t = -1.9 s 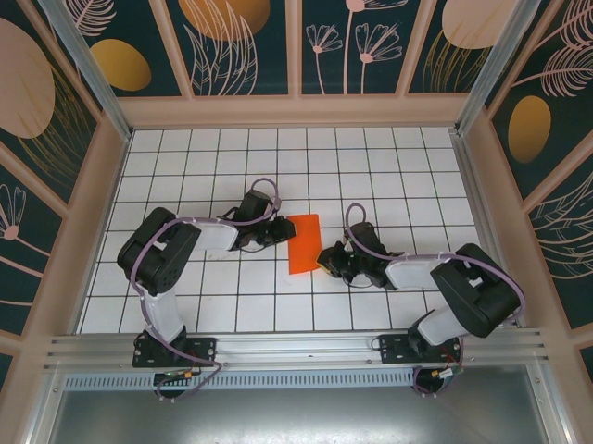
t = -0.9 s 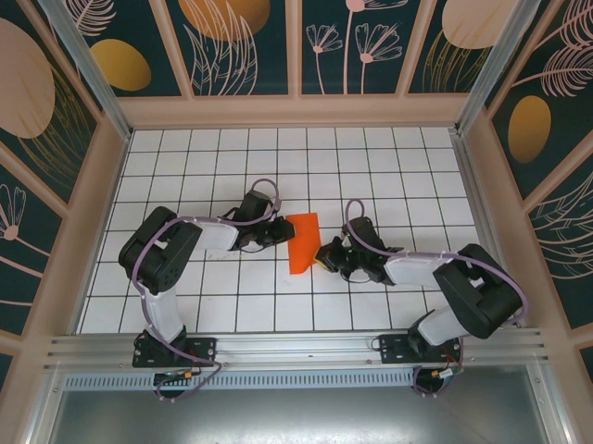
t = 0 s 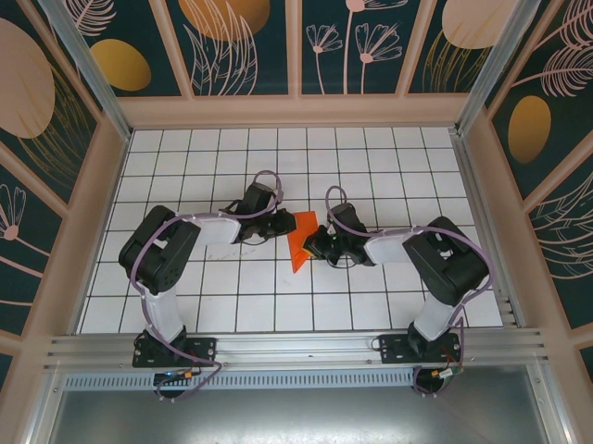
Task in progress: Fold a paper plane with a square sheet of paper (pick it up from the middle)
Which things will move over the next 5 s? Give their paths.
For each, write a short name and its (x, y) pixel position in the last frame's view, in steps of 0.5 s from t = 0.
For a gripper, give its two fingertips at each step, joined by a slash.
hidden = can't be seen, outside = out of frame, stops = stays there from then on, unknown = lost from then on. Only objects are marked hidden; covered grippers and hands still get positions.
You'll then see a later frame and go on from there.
robot's left gripper: (292, 226)/(295, 225) (292, 229)/(294, 228) (291, 229)/(294, 228) (291, 229)/(294, 228) (291, 229)/(294, 228) (291, 229)/(294, 228) (291, 229)/(294, 228) (291, 229)/(294, 228) (273, 216)/(281, 213) (263, 223)/(273, 218) (276, 230)/(280, 228)
robot's right gripper: (304, 247)/(304, 248) (303, 249)/(304, 249) (302, 247)/(302, 248) (301, 246)/(302, 246) (301, 245)/(301, 245) (300, 246)/(301, 246) (299, 245)/(299, 245) (299, 246)/(299, 247) (295, 243)/(300, 247) (292, 240)/(300, 247) (299, 245)/(301, 247)

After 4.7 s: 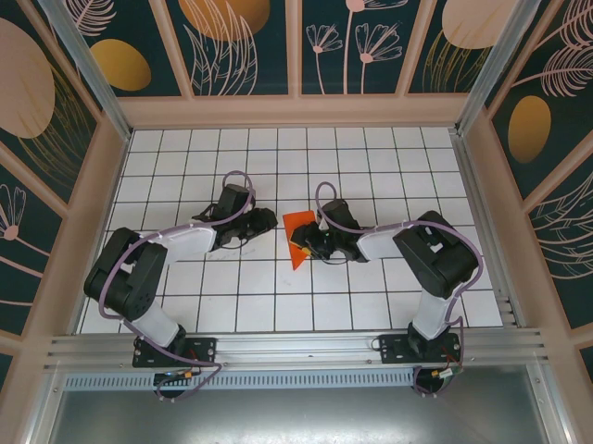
robot's left gripper: (266, 225)/(275, 221) (280, 234)/(282, 233) (290, 243)/(291, 243) (294, 244)/(295, 244) (293, 245)/(294, 245) (294, 244)/(295, 244) (294, 244)/(295, 244) (295, 243)/(295, 243) (295, 243)/(295, 243) (295, 242)/(296, 242) (286, 234)/(292, 234)
robot's right gripper: (292, 240)/(300, 246) (300, 246)/(301, 247) (300, 246)/(301, 247) (300, 246)/(301, 247) (304, 244)/(304, 245) (306, 247)/(307, 247) (326, 234)/(326, 235) (309, 242)/(310, 242) (337, 235)/(338, 236) (314, 241)/(314, 241) (314, 243)/(315, 243)

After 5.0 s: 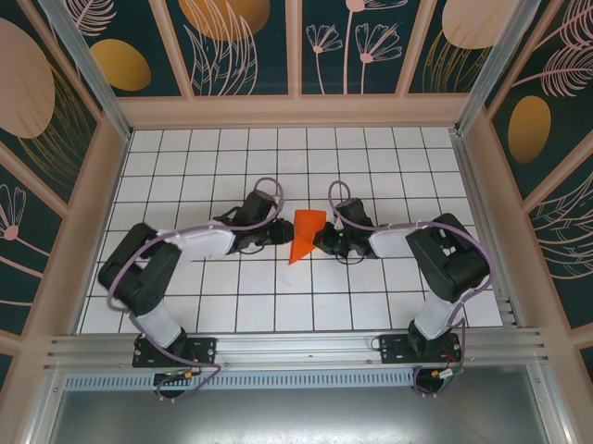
robot's left gripper: (286, 234)/(292, 233) (294, 249)/(300, 246) (306, 251)/(309, 249) (299, 252)/(302, 250) (297, 253)/(298, 253) (297, 253)/(298, 253) (298, 253)/(298, 253) (304, 249)/(304, 248) (300, 251)/(300, 251) (289, 256)/(289, 255) (286, 246)/(286, 246)

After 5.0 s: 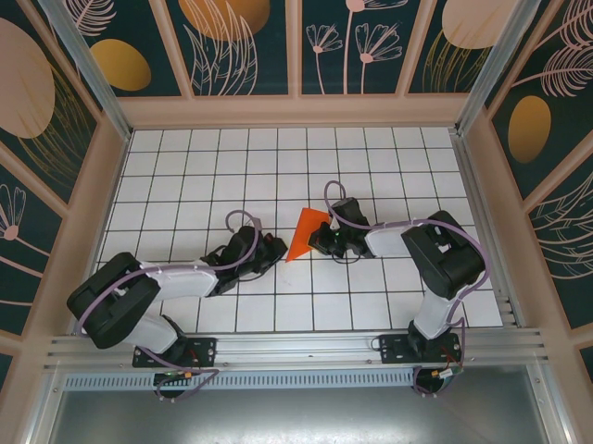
robot's left gripper: (285, 247)/(286, 246) (298, 248)/(299, 248) (296, 254)/(296, 254) (296, 254)/(296, 254) (295, 255)/(296, 254) (297, 255)/(297, 255) (307, 231)/(311, 230) (301, 235)/(308, 234) (296, 235)/(306, 233) (271, 231)/(289, 225) (255, 230)/(282, 228)
robot's right gripper: (310, 244)/(311, 244) (311, 243)/(312, 243) (313, 243)/(313, 243) (305, 247)/(306, 248) (318, 242)/(318, 242) (347, 233)/(348, 234) (337, 231)/(346, 241) (327, 238)/(334, 246) (320, 238)/(326, 244) (315, 239)/(317, 242) (315, 236)/(315, 237)

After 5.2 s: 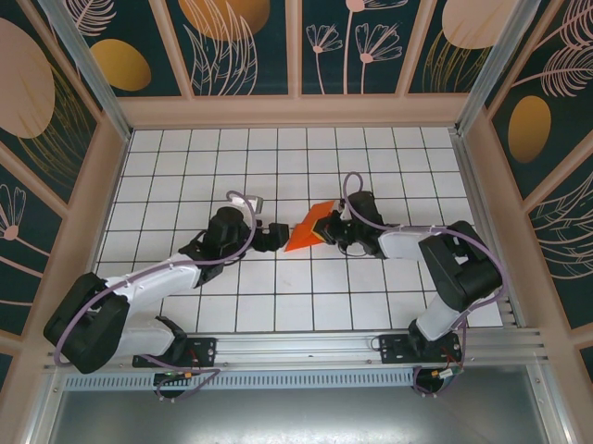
orange paper sheet: (312, 228) (314, 227) (317, 226) (318, 226) (319, 226) (320, 226) (321, 231) (322, 237) stops
robot's left gripper: (262, 223)/(287, 227) (283, 223)/(303, 236) (298, 227)/(312, 243) (302, 233)/(311, 245) (306, 234)/(311, 241) (309, 236)/(311, 238) (315, 239)/(316, 240) (315, 241)/(316, 242) (314, 240)/(315, 240) (313, 244)/(316, 244) (315, 242)/(320, 241)
robot's right gripper: (313, 230)/(313, 230) (316, 232)/(317, 232) (318, 234)/(319, 234) (317, 234)/(318, 234) (314, 232)/(319, 237) (327, 213)/(339, 226) (331, 227)/(341, 235) (327, 234)/(334, 239) (323, 234)/(330, 239) stops

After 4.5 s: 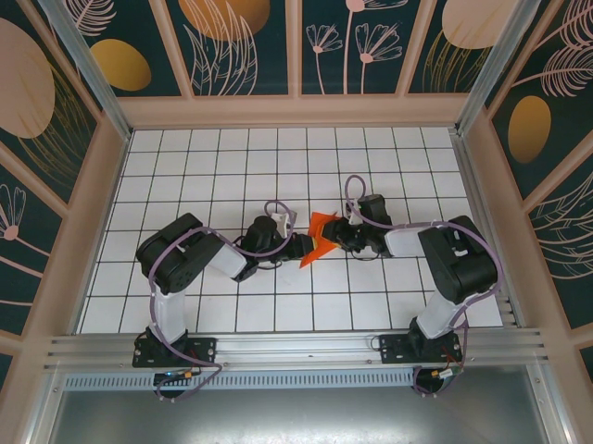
robot's left gripper: (313, 245)/(316, 244) (315, 242)/(320, 241) (316, 242)/(317, 242) (316, 240)/(317, 240) (314, 241)/(318, 240) (304, 235)/(309, 233) (303, 236)/(310, 235) (313, 239)/(318, 238) (317, 239)/(317, 239) (319, 242)/(319, 242) (321, 242)/(323, 242)

